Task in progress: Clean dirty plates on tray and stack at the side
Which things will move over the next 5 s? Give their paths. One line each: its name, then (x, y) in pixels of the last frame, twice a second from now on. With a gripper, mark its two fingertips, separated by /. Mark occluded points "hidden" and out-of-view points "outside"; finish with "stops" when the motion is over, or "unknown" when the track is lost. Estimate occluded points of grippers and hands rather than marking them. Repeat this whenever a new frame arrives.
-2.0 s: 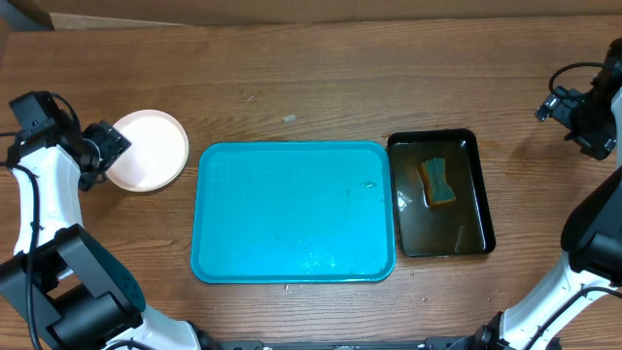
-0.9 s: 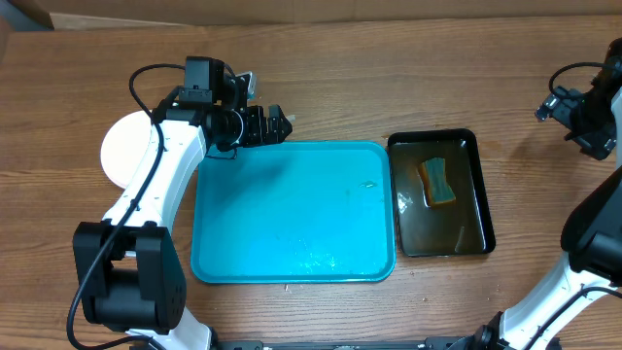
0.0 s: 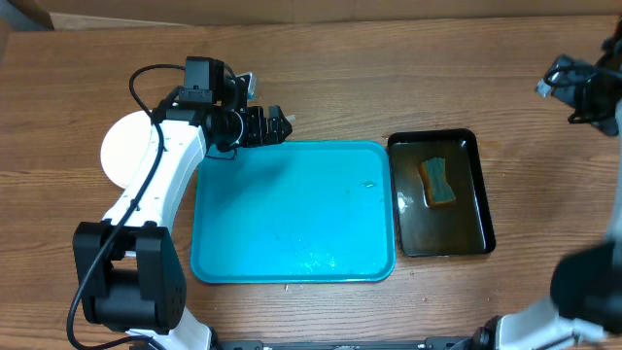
robot's left gripper: (252, 136)/(290, 128) (252, 136)/(290, 129) (252, 136)/(290, 129) (252, 136)/(290, 129) (252, 136)/(290, 129) (252, 136)/(290, 129) (252, 136)/(290, 129) (252, 136)/(290, 129) (252, 136)/(290, 129) (223, 105)/(270, 104) (155, 162)/(218, 161)
robot's right gripper: (545, 85)/(592, 115) (487, 107)/(556, 109) (589, 208)/outside (507, 186)/(571, 175) (465, 191)/(518, 182) (445, 202)/(496, 195) stops

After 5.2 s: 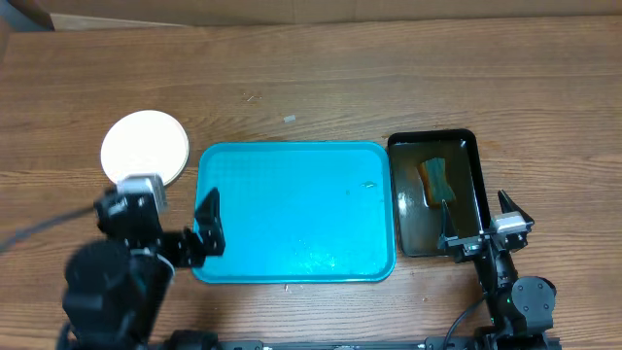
robot's left gripper: (153, 191)/(214, 189) (121, 190)/(183, 186) (137, 192)/(194, 189) (159, 197)/(210, 193) (169, 206)/(221, 205) stops

